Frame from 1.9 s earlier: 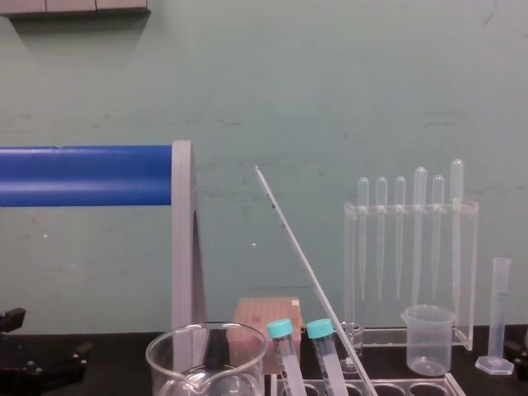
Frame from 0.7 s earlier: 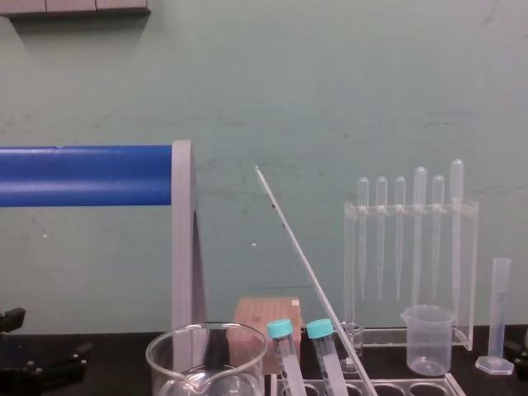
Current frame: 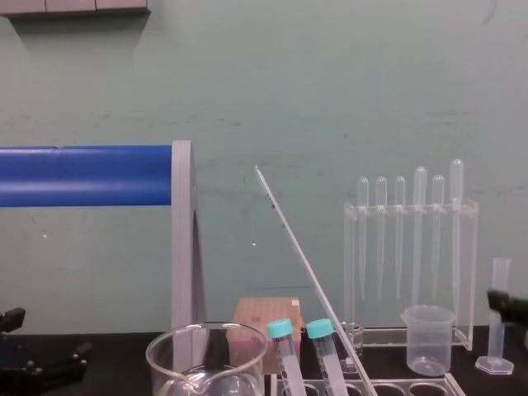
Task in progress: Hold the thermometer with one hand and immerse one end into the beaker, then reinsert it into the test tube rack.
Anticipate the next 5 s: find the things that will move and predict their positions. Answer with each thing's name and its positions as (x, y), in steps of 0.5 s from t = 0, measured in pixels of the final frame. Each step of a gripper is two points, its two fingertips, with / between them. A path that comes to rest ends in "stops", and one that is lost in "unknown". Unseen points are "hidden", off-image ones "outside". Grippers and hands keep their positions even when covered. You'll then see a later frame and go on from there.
glass thermometer: (333, 314) (333, 314) (333, 314) (333, 314) (333, 314) (330, 314) (330, 296) (331, 202) (298, 57) (215, 131) (203, 211)
right gripper: (493, 299)/(526, 289) (409, 286)/(449, 271) (324, 272)/(370, 254) (257, 261)/(306, 241) (264, 259)/(302, 243) (279, 255)/(298, 247) (288, 231)/(299, 227) (300, 122)/(311, 120) outside (197, 26)/(209, 25) (181, 129)/(193, 128)

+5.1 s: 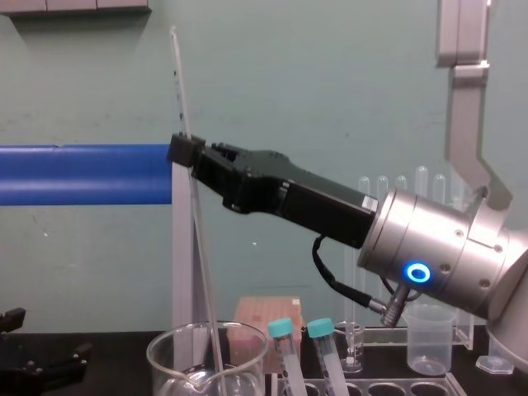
glass thermometer: (200, 227) (199, 255) (203, 270) (202, 274) (202, 278) (204, 281) (203, 283) (201, 285) (200, 287) stops
right gripper: (177, 149)/(190, 148) (177, 183)/(189, 181) (180, 196)/(192, 194) (179, 199)/(191, 197) (179, 203)/(190, 200) (180, 207)/(192, 205) (179, 209)/(191, 207) (177, 210)/(189, 208) (176, 214)/(188, 211) (176, 218)/(188, 215) (173, 219)/(186, 216)

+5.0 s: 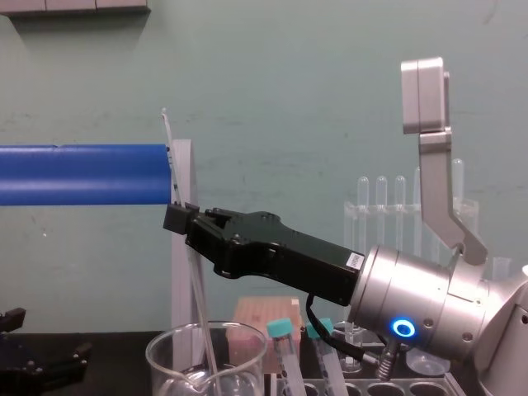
glass thermometer: (198, 290) (198, 294) (198, 295) (199, 296) (199, 297) (199, 297) (204, 258) (268, 97) (324, 59) (351, 146) (368, 213)
right gripper: (173, 219)/(186, 216) (172, 223)/(185, 220) (173, 225)/(186, 222) (174, 227)/(186, 224) (174, 228)/(186, 225) (174, 228)/(186, 225) (181, 179)/(193, 177) outside outside outside (346, 135)/(359, 136)

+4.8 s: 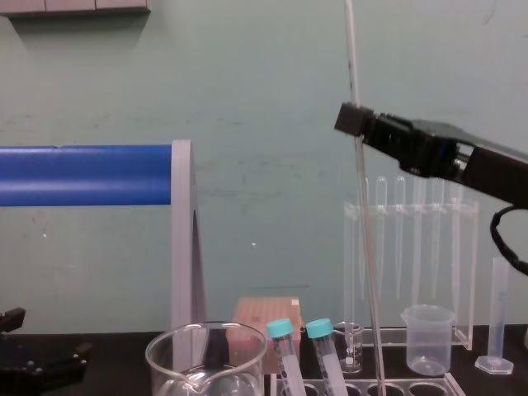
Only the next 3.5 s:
glass thermometer: (366, 198) (370, 234) (365, 262) (359, 282) (351, 290) (341, 299) (342, 308) (342, 318)
right gripper: (346, 118)/(359, 119) (347, 161)/(360, 161) (342, 193)/(354, 193) (334, 217)/(346, 215) (325, 226)/(337, 221) (329, 233)/(350, 223) (392, 266)/(432, 254) (455, 299)/(514, 285)

